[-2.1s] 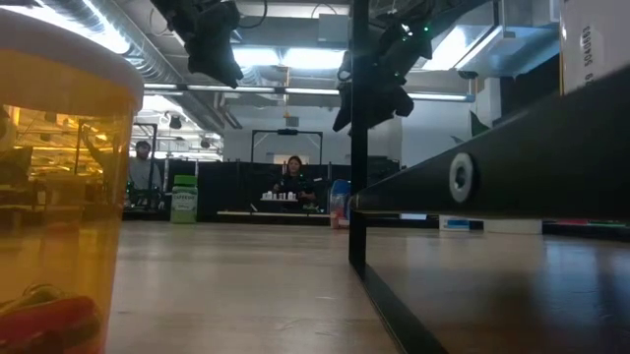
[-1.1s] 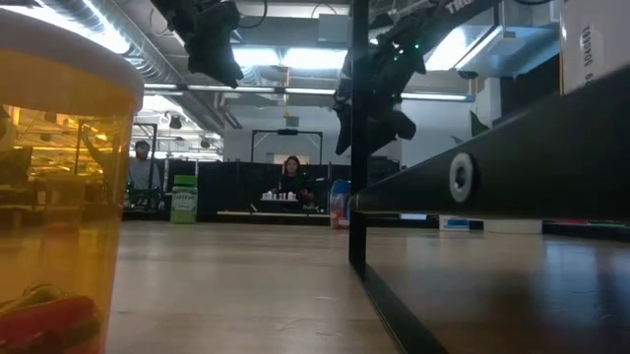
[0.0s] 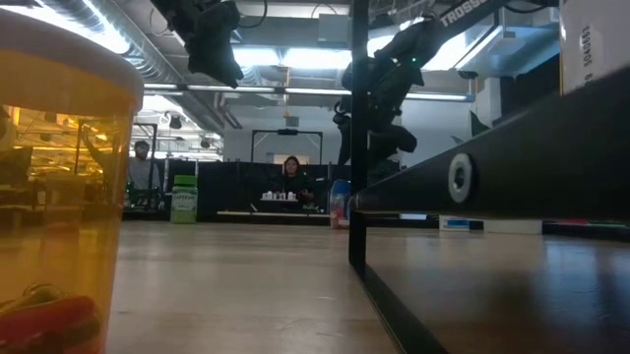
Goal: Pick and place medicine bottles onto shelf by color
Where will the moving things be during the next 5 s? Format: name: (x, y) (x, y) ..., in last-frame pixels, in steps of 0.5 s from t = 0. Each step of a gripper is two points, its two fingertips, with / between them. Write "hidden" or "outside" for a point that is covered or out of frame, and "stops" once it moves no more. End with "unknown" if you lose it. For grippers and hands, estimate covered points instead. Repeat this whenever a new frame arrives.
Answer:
robot's right gripper: (359, 172)/(341, 165) (362, 162)/(349, 160) (362, 163)/(346, 159) (357, 173)/(341, 167) (356, 173)/(340, 166) (352, 176)/(337, 168) (353, 178)/(338, 169) (349, 182)/(333, 173) (353, 184)/(338, 176) stops

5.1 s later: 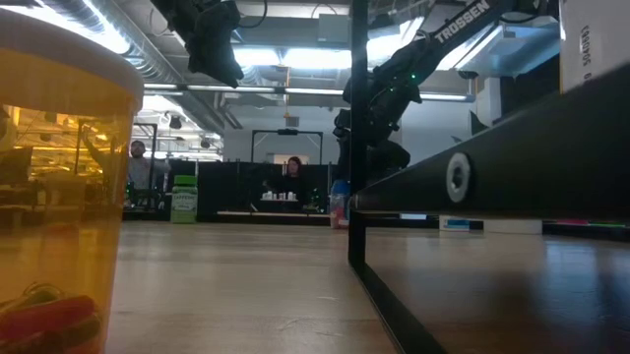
white medicine box: (600, 47) (604, 46) (607, 44) (612, 42) hidden hidden hidden hidden hidden hidden (597, 43)
robot's right gripper: (354, 184)/(339, 176) (354, 184)/(339, 176) (353, 184)/(341, 177) (355, 185)/(343, 178) (353, 178)/(341, 173) (356, 182)/(345, 177) (358, 183)/(347, 179) (365, 186)/(352, 183) (354, 175)/(345, 172) (353, 175)/(344, 174) (352, 184)/(342, 182)

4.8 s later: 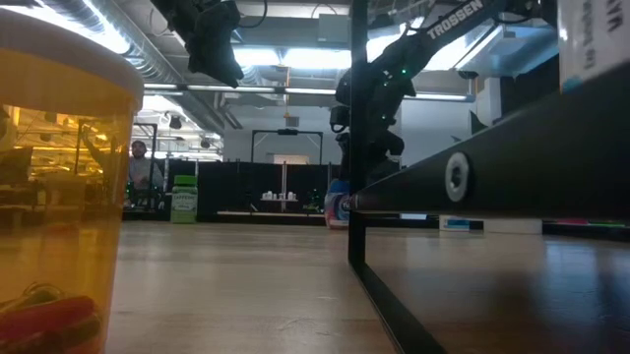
clear bottle with blue cap: (341, 205) (341, 205) (341, 204) (342, 194) (346, 154) (367, 106) (388, 58) (429, 31) (483, 19) (526, 10) hidden
amber pill bottle with capsules: (57, 192) (41, 197) (29, 202) stops
robot's left gripper: (238, 87)/(243, 79) (238, 87)/(243, 79) (238, 87)/(243, 79) (238, 87)/(243, 79) (238, 87)/(243, 79) (238, 87)/(243, 79) (247, 77)/(249, 65) (262, 46)/(257, 27) outside outside outside
robot's right gripper: (351, 180)/(342, 178) (353, 197)/(344, 195) (353, 199)/(346, 197) (352, 190)/(346, 189) (357, 147)/(353, 150) (365, 112)/(363, 117) (389, 55)/(386, 63) (422, 13)/(419, 27) outside/(467, 20) outside outside

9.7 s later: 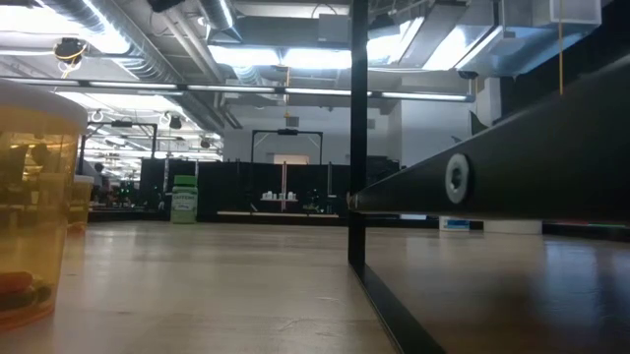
robot's left gripper: outside outside outside (133, 66)/(140, 45) (176, 93)/(193, 85) (149, 112)/(165, 105) (96, 93)/(109, 84) (75, 81)/(83, 71) (81, 80)/(87, 68) (84, 113)/(85, 104) (91, 115)/(93, 106)

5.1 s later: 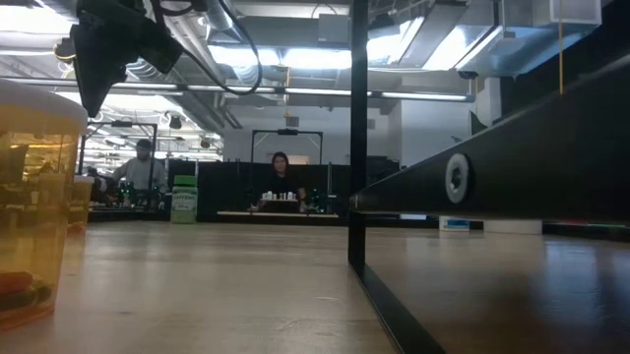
amber pill bottle with white cap: (72, 206) (72, 206) (72, 206) (72, 206) (72, 206) (79, 206) (82, 206) (83, 206) (83, 206) (95, 206) (108, 206)
robot's left gripper: (90, 115)/(93, 106) (69, 110)/(70, 99) (35, 105)/(46, 97) outside/(14, 148) (21, 201)/(42, 203) (61, 206)/(78, 208) (64, 205)/(80, 206) (38, 208)/(57, 209) (29, 209)/(49, 216) (71, 214)/(86, 222) (115, 215)/(128, 219)

